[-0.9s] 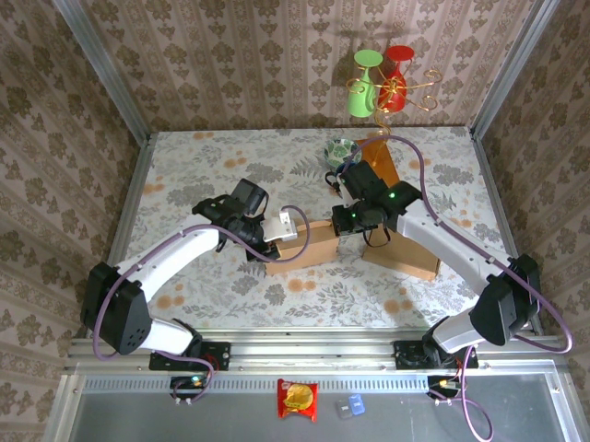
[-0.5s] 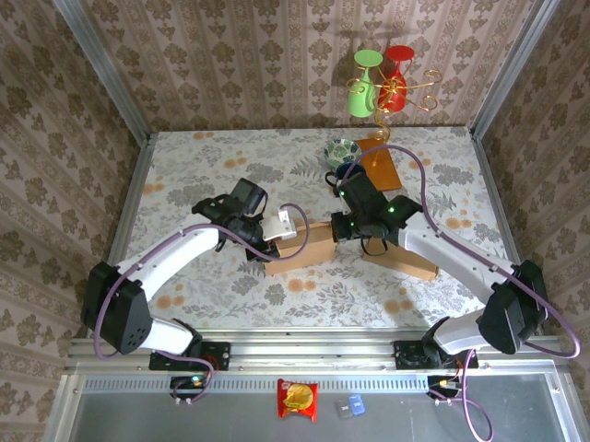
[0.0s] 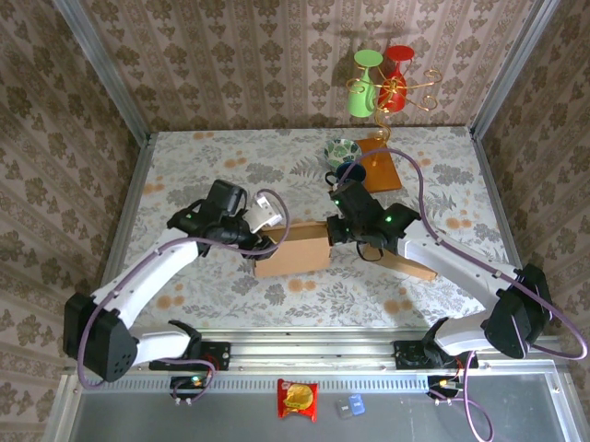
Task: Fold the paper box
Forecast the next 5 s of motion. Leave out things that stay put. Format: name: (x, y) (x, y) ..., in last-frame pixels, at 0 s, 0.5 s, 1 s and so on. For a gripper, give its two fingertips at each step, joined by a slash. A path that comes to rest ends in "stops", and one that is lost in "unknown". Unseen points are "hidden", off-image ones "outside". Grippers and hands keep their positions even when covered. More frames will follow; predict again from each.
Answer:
robot's left gripper: (265, 229)/(275, 246) (258, 226)/(272, 241) (257, 226)/(273, 246) (236, 221)/(249, 227) (233, 245)/(247, 250) (238, 241)/(247, 244) (244, 243)/(245, 244) stops

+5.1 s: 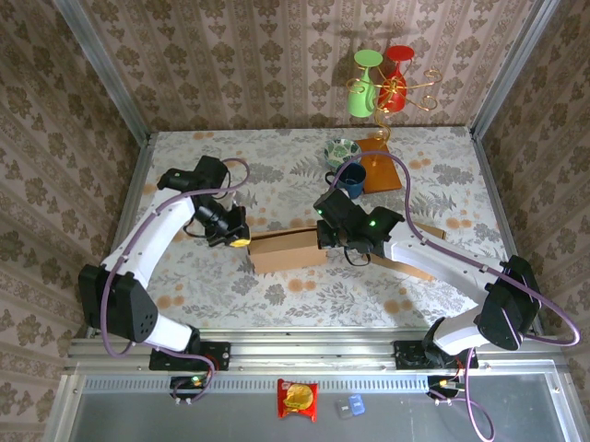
brown cardboard box: (287, 250) (287, 250) (287, 250) (288, 249) (288, 249) (288, 249) (288, 249) (294, 251) (303, 259) (307, 263) (307, 263)
robot's left gripper: (247, 242)/(248, 242) (246, 251)/(247, 251) (247, 253)/(248, 253) (247, 254)/(248, 253) (239, 246)/(248, 240) (242, 249)/(249, 242) (246, 247)/(250, 244) (253, 245)/(256, 243) (261, 287)/(265, 286) (255, 267)/(268, 261) (171, 215)/(204, 203)
robot's right gripper: (327, 231)/(327, 231) (325, 234)/(325, 234) (325, 230)/(338, 246) (318, 228)/(322, 243) (319, 234)/(322, 244) (319, 235)/(321, 244) (319, 236)/(321, 244) (324, 236)/(327, 245) (339, 285)/(346, 292) (341, 251)/(364, 270) (411, 221)/(445, 229)

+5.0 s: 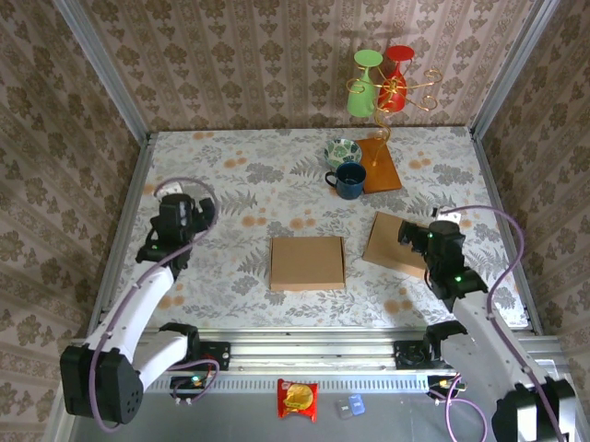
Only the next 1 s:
robot's left gripper: (170, 215)/(204, 204) (171, 226)/(204, 223) (171, 214)/(203, 211)
robot's right gripper: (411, 221)/(445, 230) (406, 219)/(439, 223) (399, 209)/(430, 212)

